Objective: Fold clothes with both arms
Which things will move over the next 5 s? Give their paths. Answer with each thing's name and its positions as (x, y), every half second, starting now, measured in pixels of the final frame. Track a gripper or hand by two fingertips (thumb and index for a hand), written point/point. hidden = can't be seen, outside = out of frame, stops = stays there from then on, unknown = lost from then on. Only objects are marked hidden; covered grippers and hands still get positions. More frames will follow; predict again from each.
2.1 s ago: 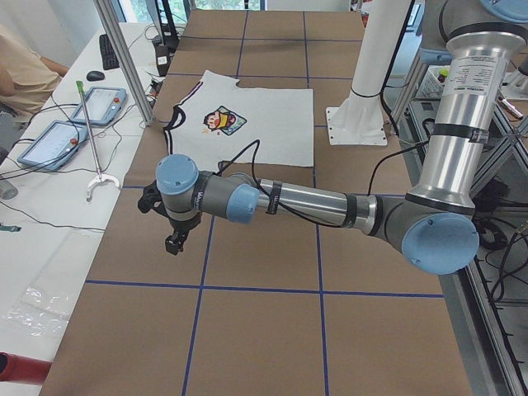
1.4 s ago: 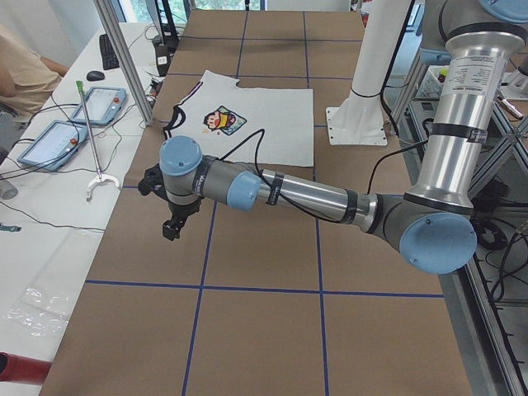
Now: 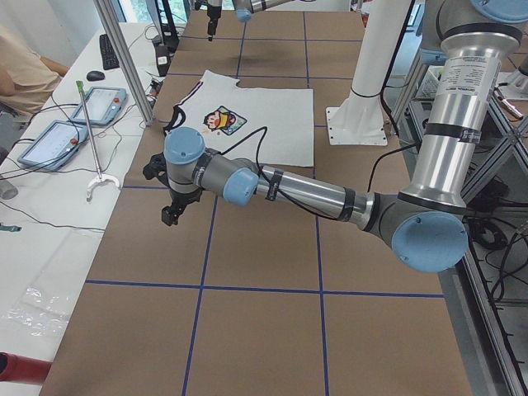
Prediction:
hand on the left: outside outside outside outside outside (16, 35)/(24, 40) (34, 43)/(40, 47) (49, 49)/(55, 54) (44, 47)/(50, 52) (38, 45)/(44, 50) (32, 43)/(39, 47)
hand on the right: outside outside outside outside outside outside outside (51, 54)/(49, 62) (46, 49)/(43, 56) (43, 47)/(41, 53) (42, 46)/(38, 51)
robot's left gripper: (174, 222)/(195, 202) (178, 225)/(198, 204) (177, 229)/(197, 208) (176, 229)/(197, 208) (176, 226)/(197, 206) (176, 223)/(197, 203) (176, 222)/(197, 202) (177, 220)/(198, 200) (168, 218)/(190, 199) (161, 205)/(182, 188) (173, 180)/(184, 162)
robot's right gripper: (212, 41)/(215, 35) (204, 63)/(209, 57) (203, 71)/(209, 65) (204, 75)/(208, 70) (209, 76)/(210, 75) (205, 78)/(205, 78) (200, 85)/(200, 85) (195, 89)/(195, 88) (195, 91)/(200, 85) (206, 81)/(212, 76) (224, 67)/(227, 63)

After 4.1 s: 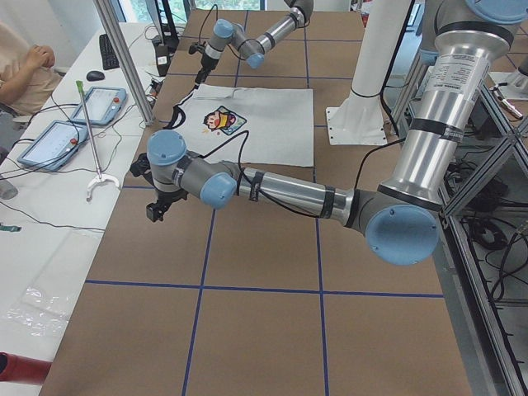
hand on the left: (42, 47)/(49, 52) (36, 45)/(43, 49) (30, 43)/(37, 47) (25, 41)/(31, 44) (33, 45)/(40, 46) (43, 51)/(50, 50) (47, 55)/(56, 60) (43, 59)/(51, 65) (40, 63)/(47, 70) stops
hand on the right: (45, 48)/(42, 54) (43, 47)/(40, 53) (41, 46)/(38, 51) (40, 45)/(36, 49) (41, 44)/(36, 47) (43, 43)/(37, 46) (43, 47)/(36, 52) (41, 49)/(34, 53) stops
robot's left gripper: (162, 217)/(184, 199) (165, 197)/(183, 179) (175, 178)/(183, 160) (166, 180)/(171, 166) (169, 182)/(172, 173) (172, 183)/(174, 176) (172, 173)/(172, 173) (179, 144)/(179, 144) (182, 135)/(182, 135) (179, 135)/(179, 134) (196, 136)/(199, 122)
robot's right gripper: (197, 89)/(203, 83) (211, 77)/(216, 72) (225, 65)/(229, 62) (227, 65)/(231, 62) (228, 66)/(231, 63) (228, 65)/(231, 62) (228, 65)/(231, 62) (229, 67)/(232, 64) (230, 70)/(233, 67) (230, 71)/(233, 67) (238, 77)/(243, 74)

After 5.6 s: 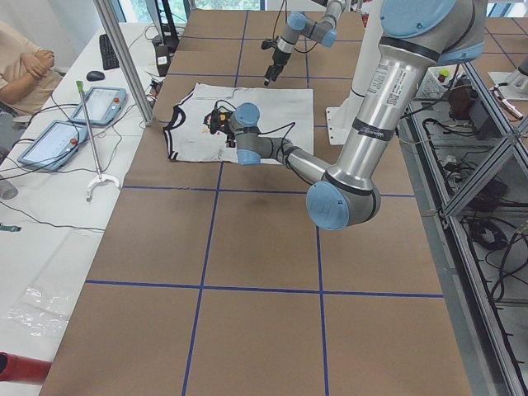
robot's left gripper: (227, 143)/(229, 128) (242, 147)/(243, 131) (243, 146)/(244, 131) (244, 145)/(245, 130) (244, 145)/(245, 129) (248, 148)/(248, 133) (273, 146)/(269, 132) (297, 151)/(291, 139) (308, 163)/(302, 152) (312, 169)/(306, 159) (310, 165)/(308, 161)
robot's right gripper: (267, 87)/(274, 82) (293, 94)/(302, 89) (302, 94)/(311, 89) (306, 94)/(315, 89) (309, 92)/(312, 90) (311, 89)/(311, 89) stops

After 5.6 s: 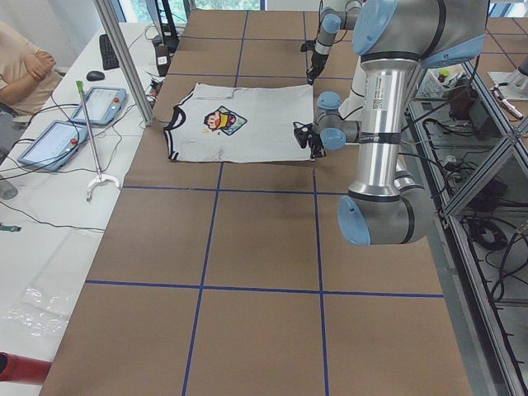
white printed T-shirt: (244, 124) (248, 125) (248, 126) (238, 127) (229, 127) (223, 128) stops
robot's left gripper: (313, 158)/(312, 158) (326, 152)/(326, 152) (318, 143)/(318, 143) (265, 133)/(265, 132) (224, 142)/(224, 142) (205, 152)/(205, 152) (196, 150)/(196, 150) (193, 155)/(193, 155) (192, 160)/(192, 154) (192, 157)/(193, 149) (192, 154)/(193, 145)
robot's right gripper: (311, 85)/(311, 85) (314, 83)/(314, 83) (309, 75)/(309, 75) (275, 69)/(275, 69) (238, 70)/(238, 69) (216, 77)/(216, 77) (211, 79)/(211, 79) (208, 81)/(208, 81) (205, 81)/(209, 79) (227, 82)/(233, 79) (245, 89)/(253, 86)

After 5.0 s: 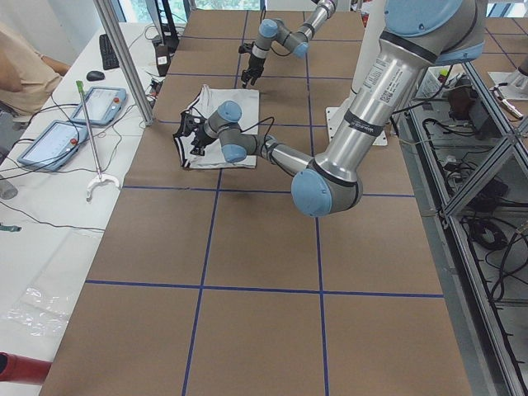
white printed T-shirt: (220, 129) (220, 129) (220, 129) (236, 123) (251, 116) (276, 110) (283, 110) stops
robot's left gripper: (192, 154)/(193, 145) (192, 154)/(193, 145) (192, 154)/(193, 146) (193, 152)/(193, 144) (207, 142)/(207, 133) (233, 132)/(232, 121) (260, 137)/(257, 121) (277, 147)/(272, 133) (281, 151)/(277, 140) (280, 153)/(276, 143) (278, 153)/(275, 145)
robot's right gripper: (245, 88)/(252, 86) (252, 94)/(259, 91) (254, 94)/(257, 93) (262, 89)/(262, 89) (292, 82)/(292, 82) (330, 77)/(330, 77) (318, 75)/(323, 72) (281, 70)/(291, 69) (271, 72)/(281, 71) stops

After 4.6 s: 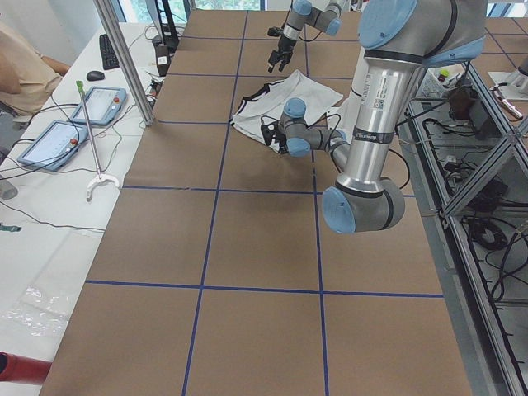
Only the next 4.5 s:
white printed T-shirt: (286, 110) (286, 110) (286, 110) (286, 110) (284, 111) (282, 113) (269, 117) (256, 122) (243, 126) (243, 126)
hand on the left: outside outside outside outside outside outside (16, 29)/(21, 26) (31, 38)/(37, 39) (46, 47)/(52, 51) (56, 63)/(61, 68)
robot's left gripper: (279, 153)/(276, 143) (278, 153)/(275, 146) (279, 154)/(275, 145) (279, 155)/(275, 147) (277, 151)/(277, 150) (270, 150)/(270, 150) (226, 144)/(226, 143) (190, 130)/(190, 130) (184, 126)/(184, 123) (196, 124)/(196, 114)
robot's right gripper: (270, 73)/(280, 72) (270, 74)/(280, 73) (270, 74)/(280, 73) (270, 74)/(280, 73) (271, 74)/(280, 73) (270, 74)/(280, 74) (268, 75)/(278, 75) (263, 76)/(273, 77) (262, 81)/(271, 80) (272, 100)/(276, 91)

